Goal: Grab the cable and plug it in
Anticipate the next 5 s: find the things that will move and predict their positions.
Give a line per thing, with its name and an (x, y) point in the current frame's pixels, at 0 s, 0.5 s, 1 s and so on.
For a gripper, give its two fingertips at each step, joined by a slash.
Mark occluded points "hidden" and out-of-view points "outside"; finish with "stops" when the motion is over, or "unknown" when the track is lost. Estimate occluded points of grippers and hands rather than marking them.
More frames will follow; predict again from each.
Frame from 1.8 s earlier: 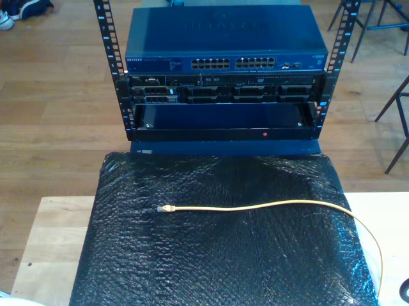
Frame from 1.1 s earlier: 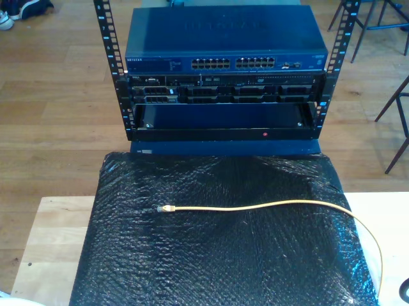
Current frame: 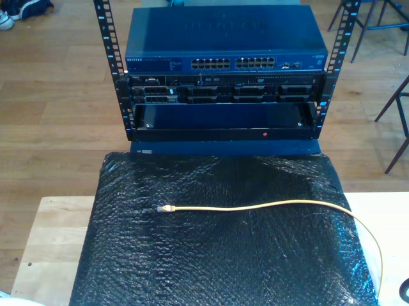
robot's left gripper: outside outside outside outside outside outside outside outside outside (50, 283)/outside (64, 269)/outside

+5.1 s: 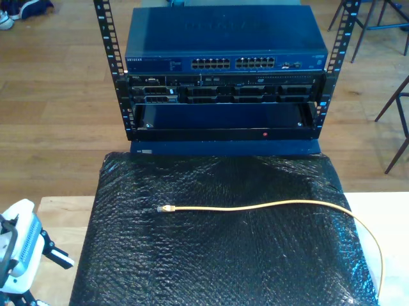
robot's right gripper: outside (361, 155)/(363, 118) (313, 154)/(313, 119) (281, 168)/(279, 132) (269, 169)/(265, 132) (240, 186)/(234, 151) (204, 194)/(202, 159) (194, 210)/(194, 176) (185, 210)/(186, 177) (177, 218)/(178, 185) (178, 220)/(179, 186)

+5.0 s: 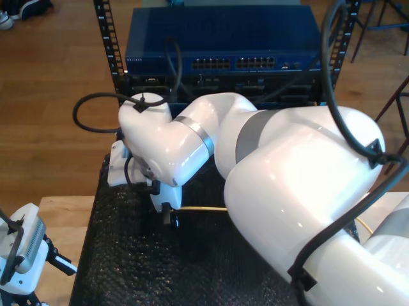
robot's right gripper: (178, 220)/(179, 186) (178, 222)/(178, 192) (177, 219)/(177, 196) (176, 218)/(176, 198) (179, 213)/(178, 198) (177, 215)/(176, 201) (176, 214)/(175, 202) (176, 213)/(175, 202) (177, 212)/(176, 205) (176, 210)/(176, 201) (178, 214)/(178, 204)

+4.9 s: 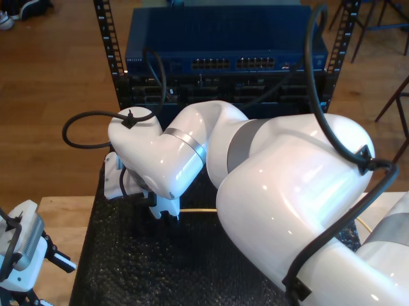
yellow ethernet cable: (296, 203) (296, 203) (302, 201) (314, 200) (321, 203) (328, 204) (336, 202) (346, 191) (351, 189) (350, 192) (341, 198)
robot's left gripper: (70, 271)/outside (70, 271)/outside (70, 271)/outside (71, 271)/outside (70, 259)/(59, 301) (101, 230)/(92, 268) (138, 207)/(129, 244) (160, 188)/(153, 223) (175, 159)/(169, 194) (189, 128)/(185, 163) (206, 126)/(202, 162)
robot's right gripper: (178, 214)/(178, 204) (179, 212)/(178, 207) (184, 196)/(183, 191) (198, 191)/(198, 186) (217, 190)/(217, 184) (242, 186)/(242, 181) (253, 159)/(254, 153) (281, 130)/(282, 124) (295, 130)/(295, 124) (292, 134)/(292, 128) (278, 141)/(278, 135)

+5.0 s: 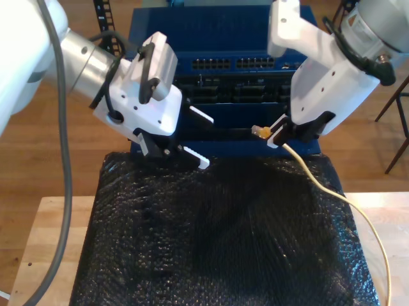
yellow ethernet cable: (341, 198) (327, 199) (321, 193) stops
robot's left gripper: (206, 126)/(202, 162) (221, 122)/(217, 159) (223, 120)/(220, 157) (229, 110)/(227, 147) (229, 114)/(227, 146) (227, 120)/(226, 140) (227, 121)/(226, 137) (229, 122)/(228, 134) (229, 124)/(229, 133) (230, 127)/(230, 132) (230, 128)/(230, 132)
robot's right gripper: (278, 141)/(278, 135) (257, 144)/(257, 139) (251, 137)/(251, 131) (248, 138)/(248, 132) (248, 137)/(248, 132) (249, 136)/(249, 130) (248, 137)/(249, 131) (249, 137)/(249, 132) (249, 137)/(249, 132) (249, 137)/(250, 132) (261, 135)/(259, 92)

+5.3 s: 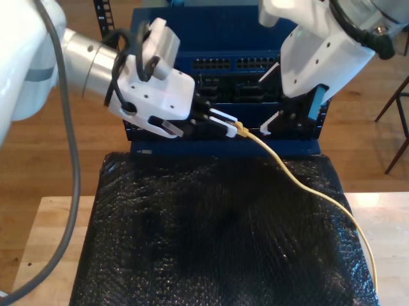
yellow ethernet cable: (320, 194) (315, 196) (307, 189) (304, 187) (304, 181) (304, 180) (305, 180) (305, 181) (305, 183) stops
robot's left gripper: (230, 126)/(230, 131) (228, 130)/(228, 133) (222, 124)/(221, 126) (216, 127)/(214, 127) (215, 126)/(213, 125) (210, 120)/(207, 119) (208, 118)/(204, 118) (206, 118)/(201, 117) (205, 118)/(200, 118) stops
robot's right gripper: (270, 128)/(270, 85) (282, 111)/(278, 59) (290, 111)/(284, 51) (286, 111)/(286, 48) (258, 129)/(250, 63) (242, 137)/(235, 71) (231, 142)/(224, 78) (230, 135)/(224, 74) (228, 129)/(225, 82) (227, 128)/(224, 89) (227, 126)/(225, 90)

